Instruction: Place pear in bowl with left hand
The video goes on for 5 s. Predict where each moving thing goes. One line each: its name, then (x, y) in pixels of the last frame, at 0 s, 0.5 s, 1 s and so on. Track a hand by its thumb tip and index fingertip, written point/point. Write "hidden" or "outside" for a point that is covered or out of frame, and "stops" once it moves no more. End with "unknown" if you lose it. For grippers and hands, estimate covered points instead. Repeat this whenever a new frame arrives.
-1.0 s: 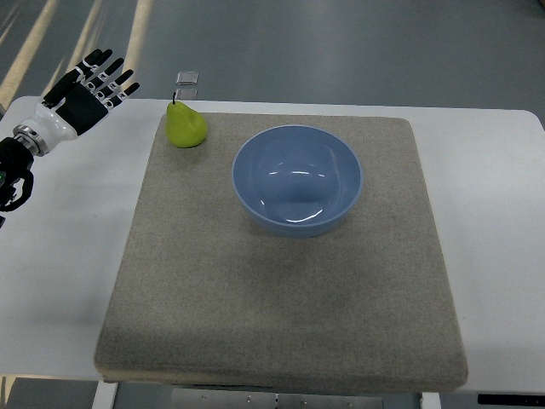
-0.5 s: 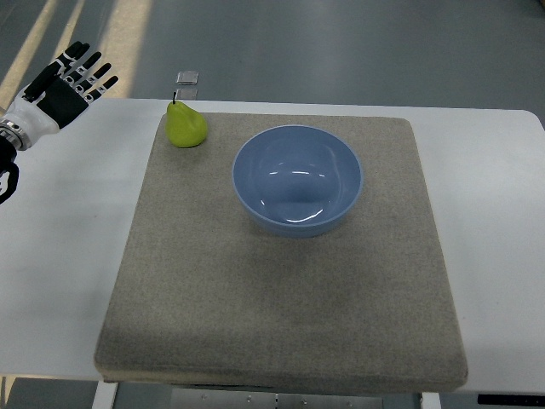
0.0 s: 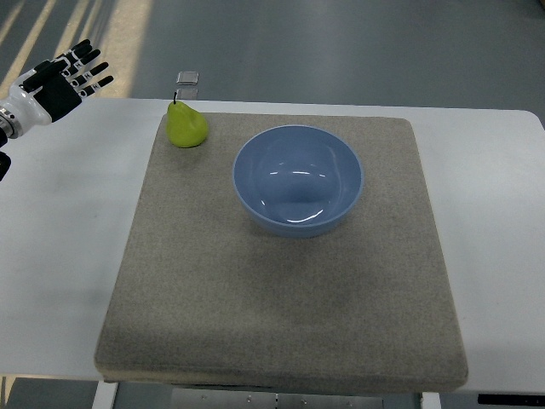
left robot hand: (90, 48)/(89, 40) (114, 58)/(105, 22) (136, 82)/(140, 30) (165, 110)/(179, 54) (190, 134)/(208, 81) (185, 141)/(201, 98) (189, 142)/(200, 113) (189, 139)/(199, 112) (189, 135)/(197, 112) (187, 136)/(198, 107) (184, 140)/(199, 104)

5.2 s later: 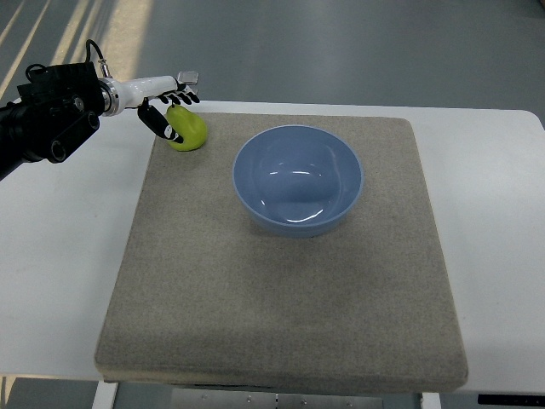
green pear: (186, 129) (186, 130) (186, 130) (227, 125) (266, 131) (278, 172) (285, 196) (296, 200) (300, 198) stops
left robot hand: (183, 141)/(199, 102) (188, 148)/(203, 113) (193, 155)/(206, 123) (227, 154)/(252, 123) (260, 162)/(296, 133) (267, 187)/(316, 152) (269, 155)/(320, 100) (226, 70)/(245, 27) (165, 45)/(157, 17) (149, 62)/(141, 41) (157, 70)/(153, 56)

